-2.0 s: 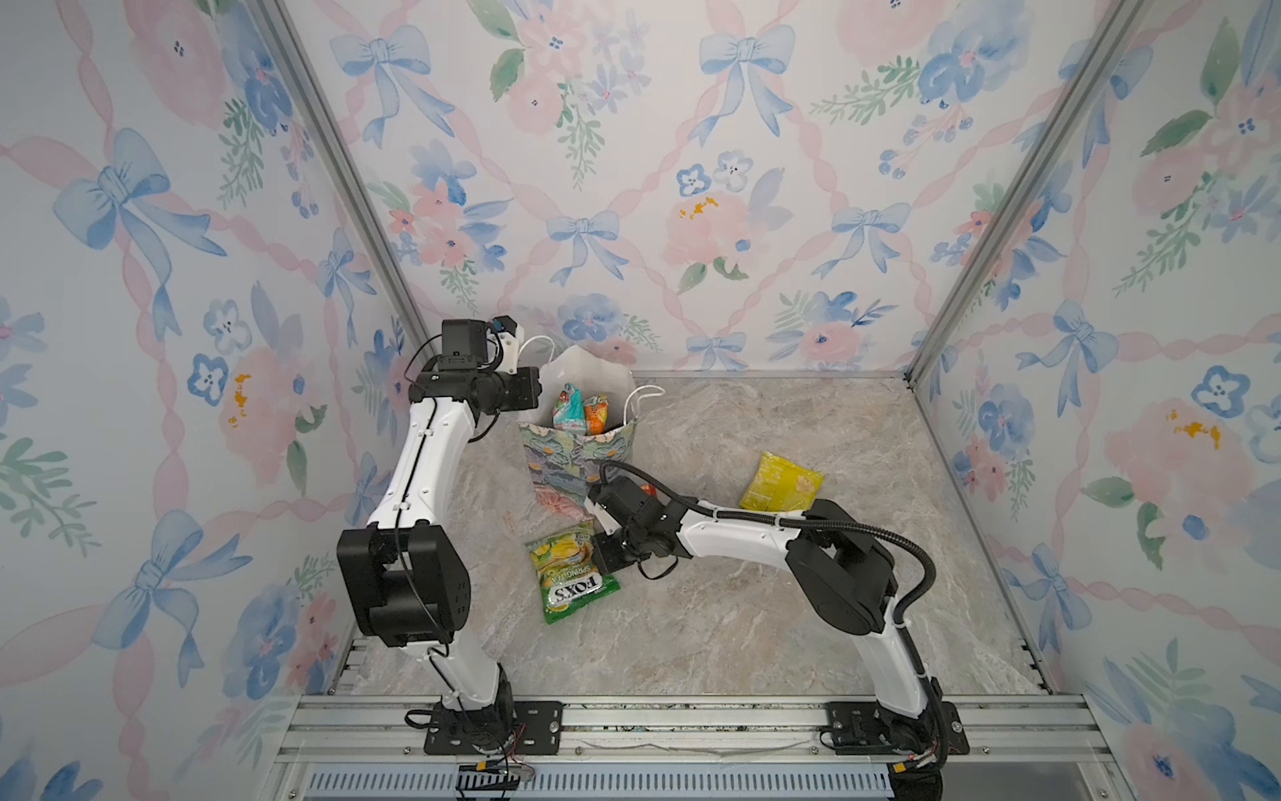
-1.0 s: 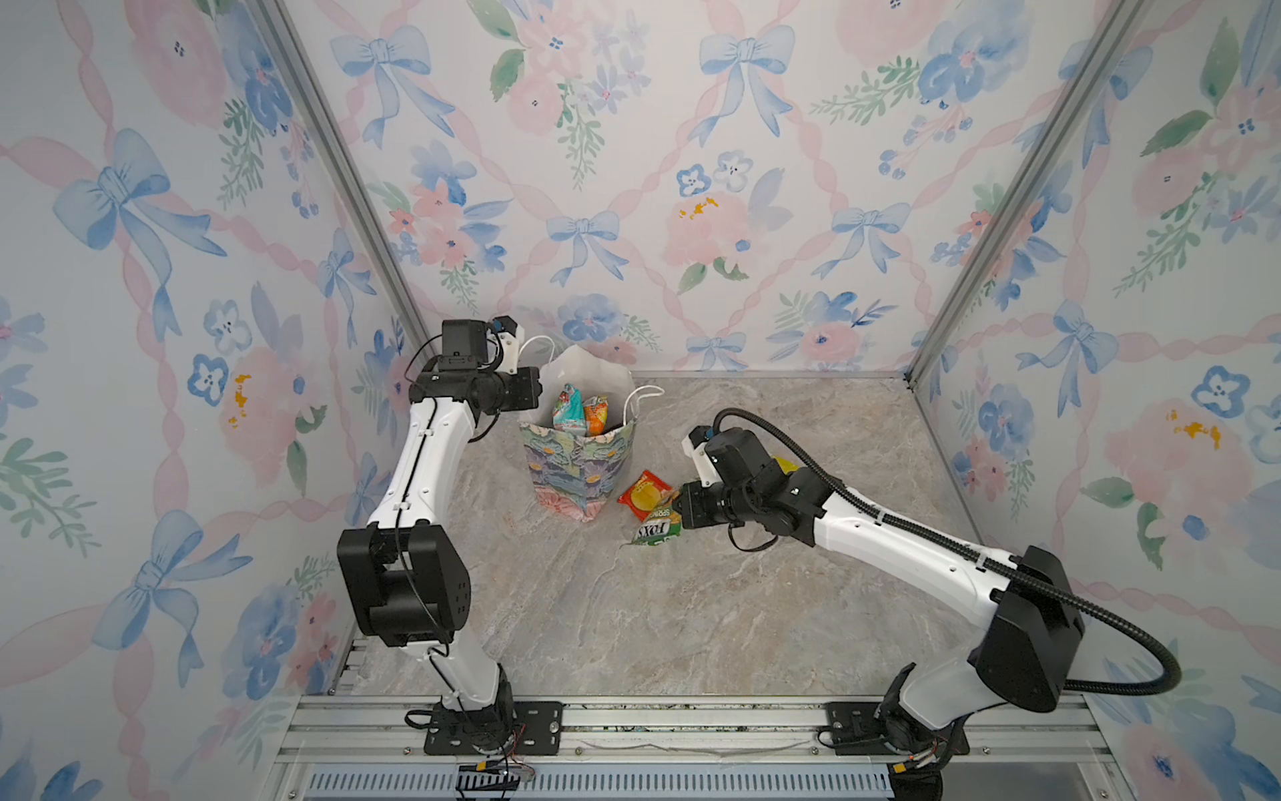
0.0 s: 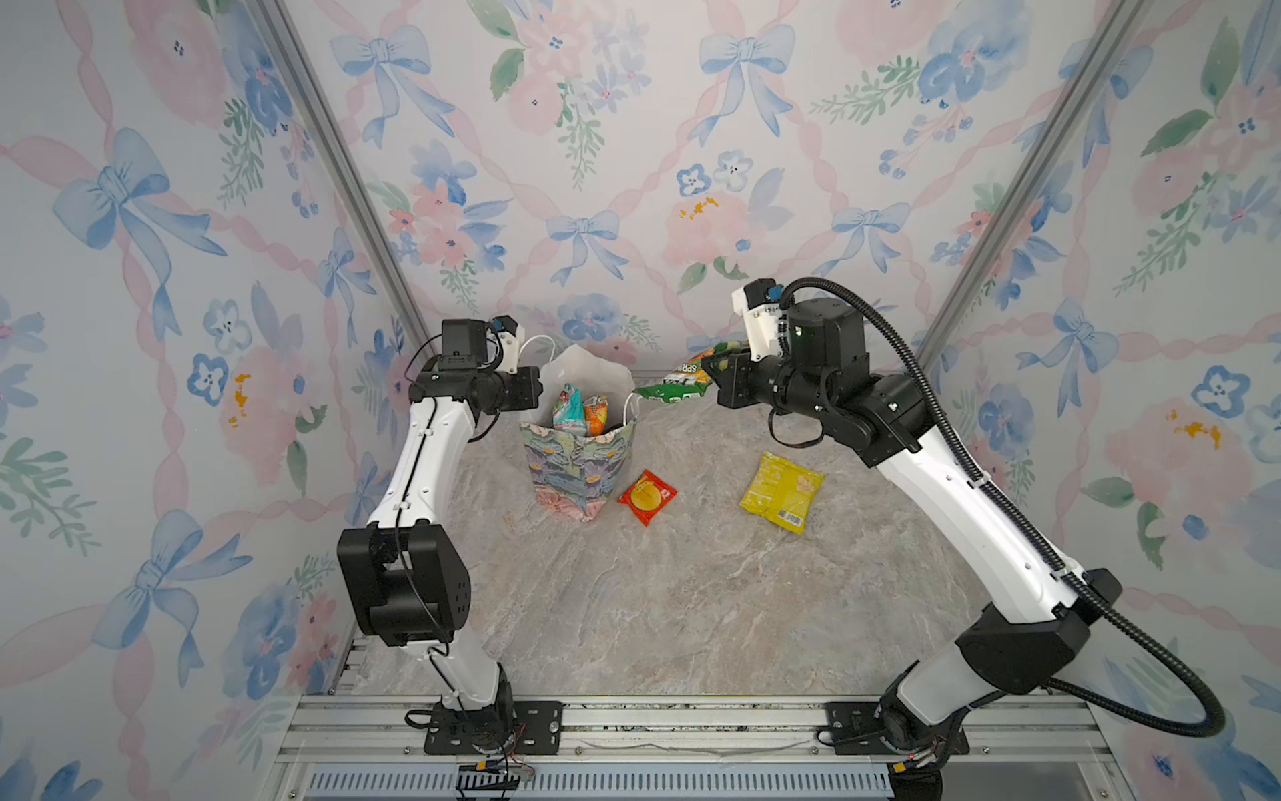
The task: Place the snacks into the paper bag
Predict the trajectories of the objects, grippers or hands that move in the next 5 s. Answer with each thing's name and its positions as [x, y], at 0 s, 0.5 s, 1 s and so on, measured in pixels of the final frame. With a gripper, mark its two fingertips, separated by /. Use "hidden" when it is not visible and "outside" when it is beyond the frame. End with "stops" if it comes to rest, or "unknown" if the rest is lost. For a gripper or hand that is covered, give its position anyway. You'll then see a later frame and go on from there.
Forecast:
green Fox's candy bag: [680, 380] [641, 357] [599, 364] [584, 378] [575, 391] [570, 402] [576, 402] [583, 401] stops
robot's right gripper: [703, 363]/[704, 362] [661, 336]/[662, 335] [614, 338]/[615, 338] [587, 354]/[588, 353] [574, 361]/[575, 361] [574, 383]/[575, 383] [576, 402]/[597, 398] [580, 352]/[618, 344] [687, 403]/[731, 399] [785, 495]/[830, 511] [803, 499]/[829, 516]

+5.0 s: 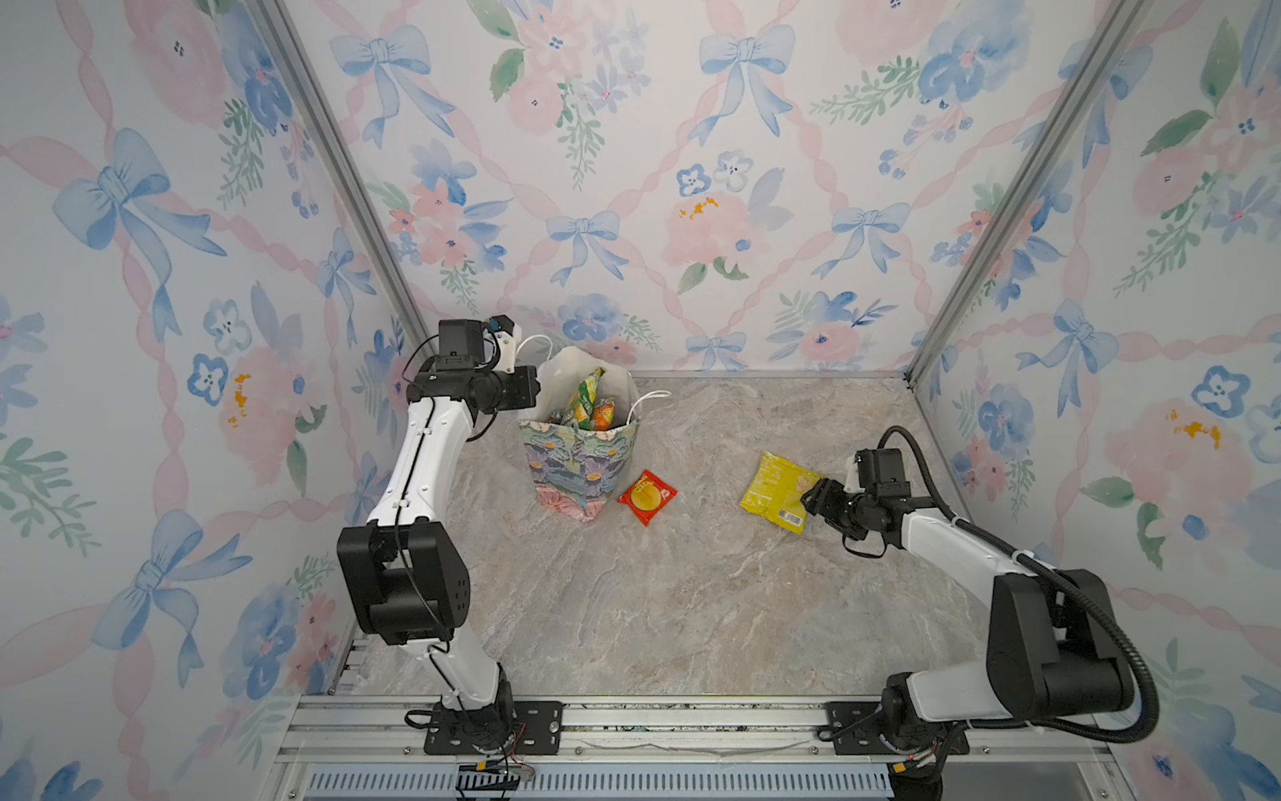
yellow snack bag: [783, 491] [783, 491] [781, 489] [772, 454] [743, 397] [690, 335] [648, 313] [610, 347] [585, 379] [574, 394] [576, 394]
robot's right gripper: [803, 499]/[829, 516] [797, 501]/[814, 516] [800, 503]/[803, 506] [795, 467]/[796, 468] [769, 411]/[770, 411] [716, 339]/[717, 339] [675, 316]/[677, 316] [632, 354]/[634, 354] [604, 383]/[605, 383] [596, 407]/[606, 404] [594, 396]/[621, 386]

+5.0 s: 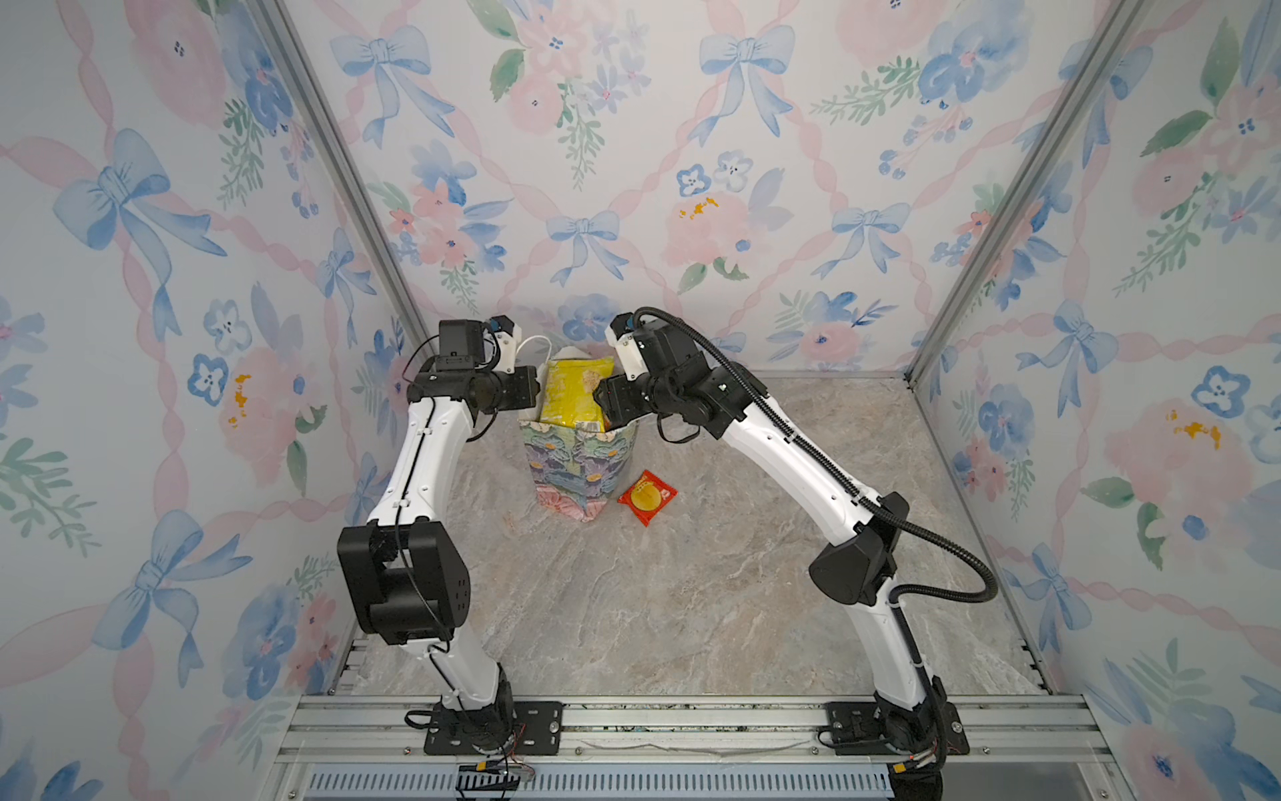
robot's right gripper: [594, 396]/[621, 386] [580, 380]/[599, 372] [570, 392]/[590, 384] [574, 402]/[593, 395] [579, 401]/[605, 391] [605, 377]/[642, 363] [685, 487]/[721, 483] [687, 496]/[717, 498] [670, 486]/[696, 487] [659, 490]/[681, 489] [661, 495]/[667, 494]

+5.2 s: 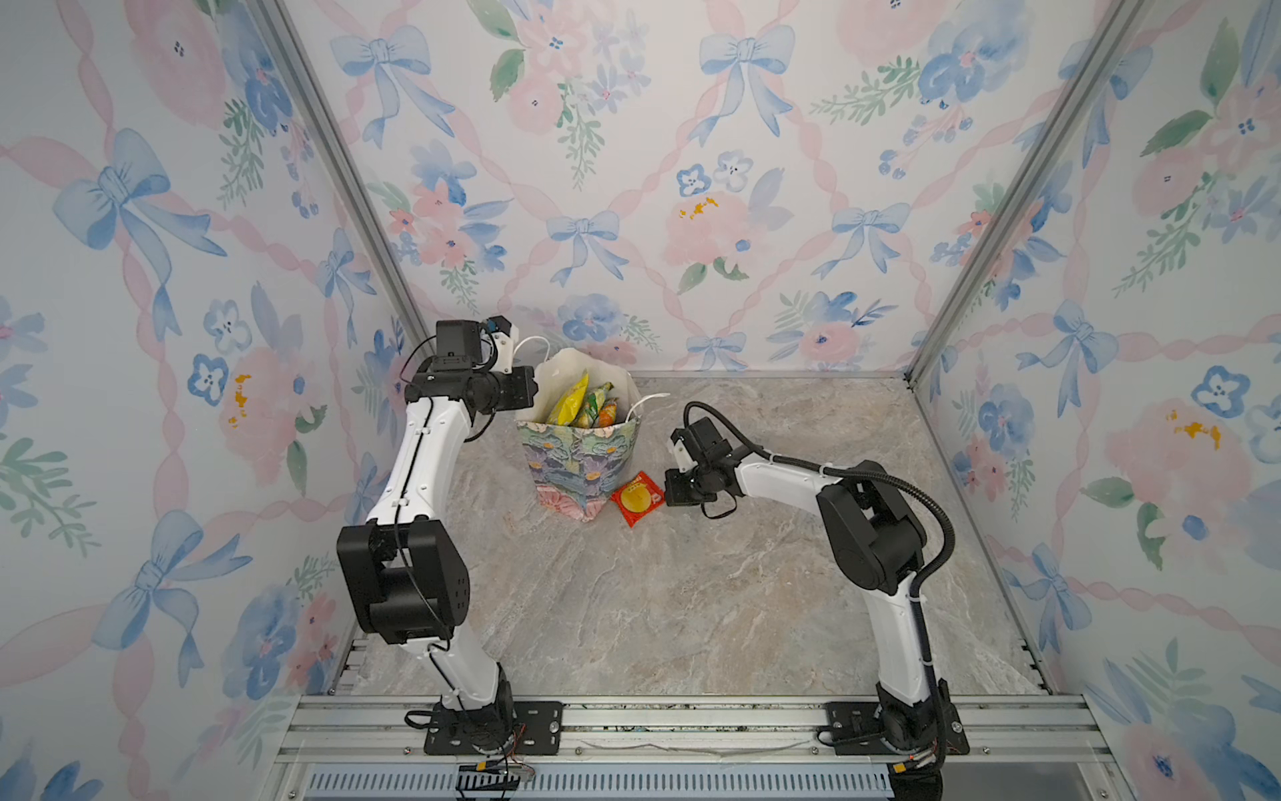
small red snack packet: [637, 497] [656, 476] [675, 455] [694, 428] [703, 377] [672, 356] [631, 395] [614, 411] stops
robot's left gripper: [537, 388]/[538, 388] [537, 388]/[538, 388] [538, 388]/[538, 388] [538, 388]/[539, 388] [538, 388]/[539, 388] [538, 388]/[539, 388] [538, 388]/[539, 388] [538, 388]/[539, 388] [538, 388]/[539, 388] [523, 392]/[559, 388] [530, 392]/[574, 391]
robot's right gripper: [665, 498]/[666, 498] [676, 473]/[677, 472] [689, 447]/[690, 447] [694, 403]/[695, 402] [702, 337]/[703, 337] [655, 317]/[656, 317] [618, 331]/[619, 331] [614, 354]/[623, 351] [703, 384]/[744, 378] [745, 422]/[792, 422] [771, 410]/[819, 412]

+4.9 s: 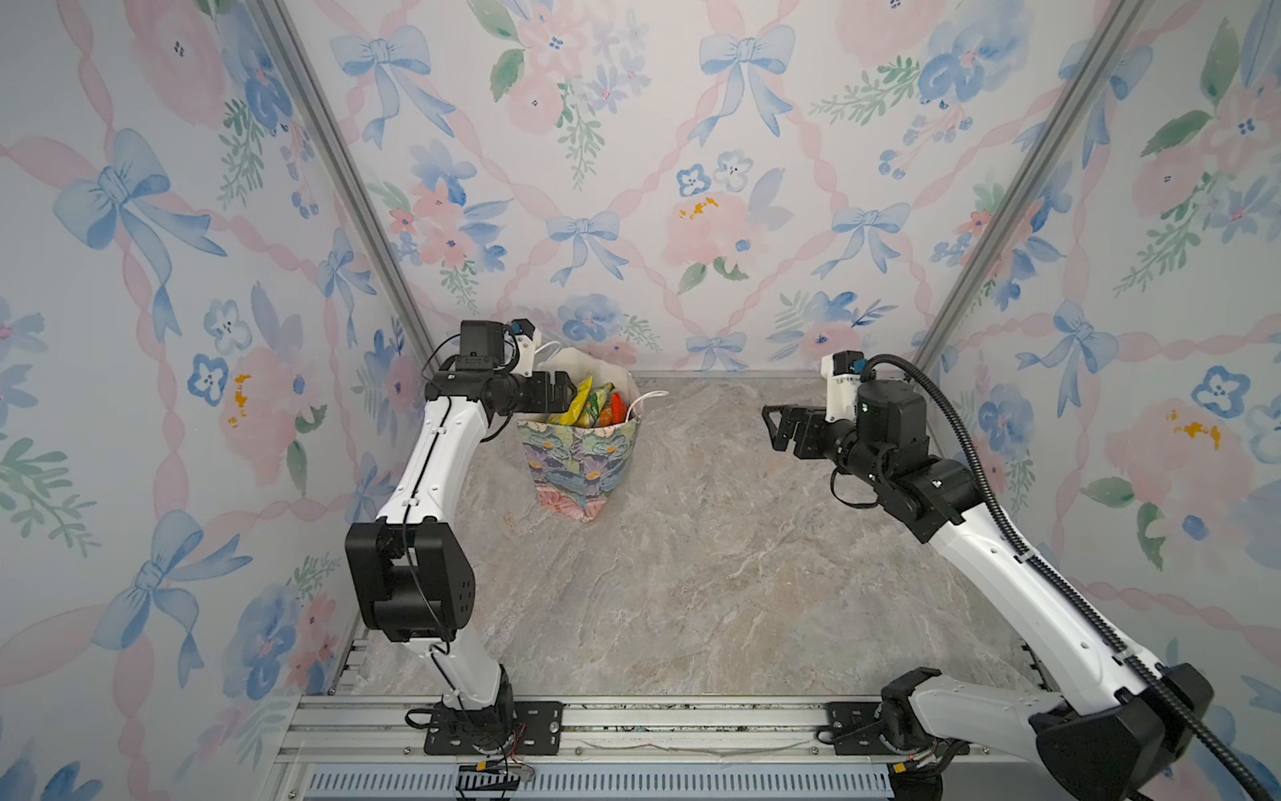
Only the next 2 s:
robot's left gripper: [532, 392]/[575, 391] [518, 391]/[565, 392] [486, 410]/[542, 412] [477, 477]/[528, 469] [470, 501]/[521, 492]
robot's right gripper: [766, 410]/[814, 412] [783, 411]/[832, 414] [802, 432]/[852, 435] [834, 482]/[889, 488] [829, 496]/[881, 499]

